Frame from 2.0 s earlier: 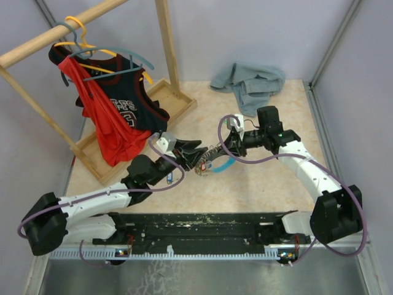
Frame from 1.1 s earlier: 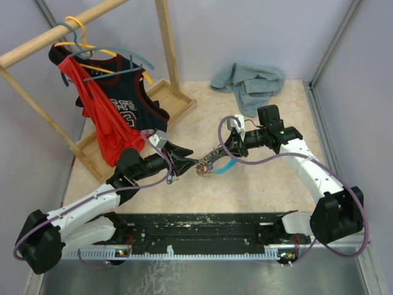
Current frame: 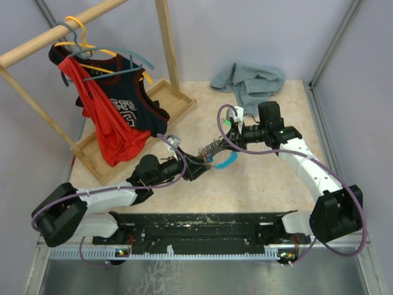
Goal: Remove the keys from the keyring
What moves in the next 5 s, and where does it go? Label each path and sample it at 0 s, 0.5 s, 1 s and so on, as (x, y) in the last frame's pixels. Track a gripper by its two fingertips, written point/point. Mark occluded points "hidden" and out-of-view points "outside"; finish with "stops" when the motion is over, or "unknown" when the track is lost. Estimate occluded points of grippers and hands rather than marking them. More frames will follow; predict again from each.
large keyring with blue handle: (219, 154) (219, 154) (219, 154) (221, 155) (221, 156) (222, 157) (222, 157) (223, 157) (225, 158) (225, 160) (225, 165)
key with blue tag: (209, 159) (211, 159) (213, 156) (213, 156) (213, 160) (213, 163) (213, 164) (214, 165) (214, 166) (212, 167) (210, 166)
robot's left gripper: (204, 160)/(209, 165) (206, 160)/(210, 163) (209, 157)/(213, 160) (209, 153)/(213, 156) (205, 148)/(208, 151) (203, 149)/(206, 151) (207, 154)/(209, 156) (208, 154)/(210, 155) (209, 155)/(209, 155) (209, 156)/(209, 156) (207, 160)/(207, 160)

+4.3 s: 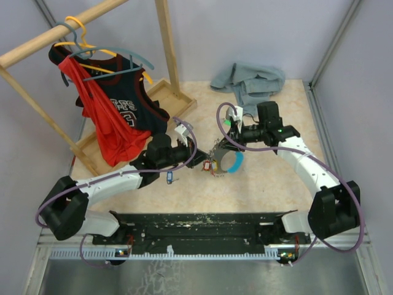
large keyring with blue handle: (225, 159) (225, 164) (224, 165) (223, 166) (222, 166) (224, 166) (233, 160) (236, 160) (234, 153) hidden hidden
key with blue tag: (212, 167) (210, 166) (208, 168) (206, 168) (205, 166) (206, 165) (215, 167) (226, 173) hidden hidden hidden
robot's left gripper: (209, 156)/(209, 156) (208, 159)/(208, 159) (208, 163)/(208, 163) (208, 163)/(208, 163) (206, 161)/(206, 161) (199, 157)/(204, 161) (198, 154)/(200, 162) (211, 162)/(213, 175) (215, 158)/(221, 171) (227, 146)/(234, 161) (234, 144)/(238, 156)
robot's right gripper: (218, 146)/(218, 145) (218, 152)/(219, 150) (217, 154)/(217, 152) (216, 153)/(216, 152) (216, 152)/(216, 151) (217, 156)/(217, 154) (225, 156)/(225, 154) (232, 158)/(231, 157) (240, 141)/(238, 140) stops

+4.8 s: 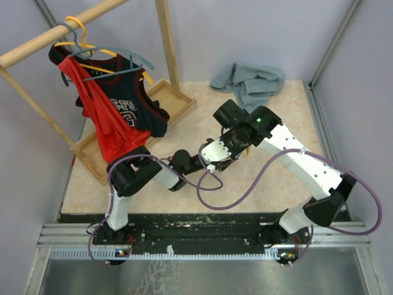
large keyring with blue handle: hidden hidden hidden hidden hidden hidden hidden (240, 150) (239, 157) (233, 166) (226, 169)
key with blue tag: hidden hidden hidden hidden hidden hidden hidden (222, 163) (218, 163) (213, 165) (209, 165)
robot's left gripper: (232, 144)/(238, 158) (236, 148)/(238, 151) (235, 148)/(237, 153) (234, 145)/(237, 152) (235, 147)/(236, 150) (233, 150)/(233, 150) (224, 154)/(224, 154) (224, 160)/(224, 160) (219, 164)/(219, 164) (212, 164)/(212, 164) (209, 165)/(209, 165)
robot's right gripper: (239, 140)/(237, 138) (238, 140)/(237, 139) (238, 141)/(237, 140) (238, 141)/(237, 140) (238, 141)/(237, 140) (238, 142)/(237, 140) (235, 149)/(234, 147) (232, 151)/(231, 149) (231, 155)/(231, 153) (229, 157)/(229, 155) (225, 159)/(225, 157)

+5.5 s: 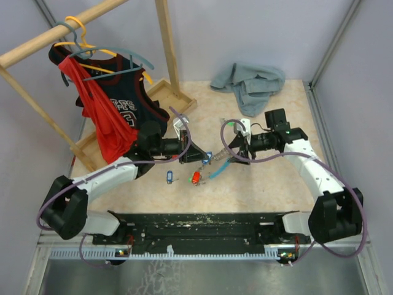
large keyring with blue handle: (215, 164) (212, 170) (213, 160) (213, 157) (213, 156) (212, 155) (213, 157) (219, 157) (214, 143) (214, 148) (215, 150)
key with blue tag: (208, 158) (206, 162) (208, 160) (210, 156) (211, 153) (209, 152) (210, 151) (216, 148) (219, 133) (217, 133) (215, 132)
robot's left gripper: (208, 157)/(208, 157) (206, 161)/(206, 161) (209, 158)/(209, 158) (213, 154)/(213, 154) (213, 150)/(213, 150) (213, 149)/(213, 149) (212, 151)/(212, 146) (201, 152)/(199, 145) (188, 145)/(188, 150) (206, 153)/(210, 166) (213, 145)/(218, 155)
robot's right gripper: (227, 160)/(227, 148) (226, 167)/(224, 151) (224, 165)/(222, 146) (223, 164)/(218, 147) (214, 159)/(211, 150) (209, 152)/(208, 150) (208, 152)/(208, 151) (216, 150)/(216, 149) (218, 127)/(218, 127) (217, 128)/(217, 128) (213, 130)/(213, 130)

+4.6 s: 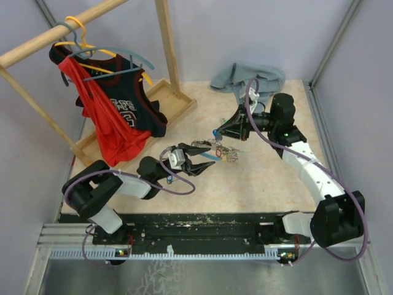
large keyring with blue handle: (215, 151) (215, 150) (213, 148) (211, 146) (209, 147) (209, 146) (208, 148) (209, 151) (206, 148) (207, 151) (203, 154)
key with blue tag: (217, 134) (214, 132) (212, 131) (210, 130) (208, 130) (208, 130) (208, 130) (207, 132) (206, 133) stops
robot's left gripper: (211, 150)/(215, 161) (213, 144)/(217, 152) (206, 139)/(211, 148) (207, 138)/(211, 144) (208, 138)/(209, 141) (208, 140)/(208, 140) (207, 142)/(207, 142) (205, 142)/(207, 146) (205, 143)/(205, 144) stops
robot's right gripper: (216, 131)/(216, 131) (213, 129)/(213, 128) (211, 127)/(211, 126) (209, 127)/(210, 126) (207, 127)/(207, 127) (207, 127)/(207, 126) (208, 127)/(208, 127) (207, 129)/(207, 129) (206, 130)/(206, 130) stops

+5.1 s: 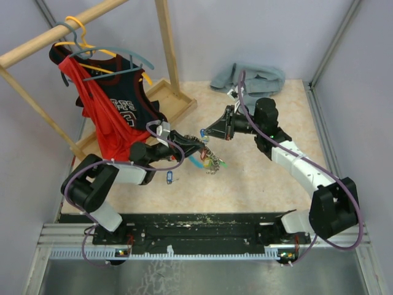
robot's left gripper: (204, 144)/(204, 144) (200, 141)/(201, 149) (201, 134)/(203, 143) (206, 136)/(207, 140) (209, 141)/(209, 143) (209, 142)/(209, 142) (209, 143)/(209, 143) (210, 140)/(210, 140) (211, 139)/(211, 139) (213, 142)/(213, 142) (213, 143)/(213, 143)
robot's right gripper: (203, 132)/(203, 131) (203, 133)/(203, 133) (203, 134)/(203, 134) (202, 135)/(203, 135) (203, 135)/(203, 135) (202, 136)/(202, 135) (212, 131)/(213, 124) (219, 154)/(218, 152) (214, 154)/(214, 152) (213, 150)/(212, 145) (210, 149)/(209, 146)

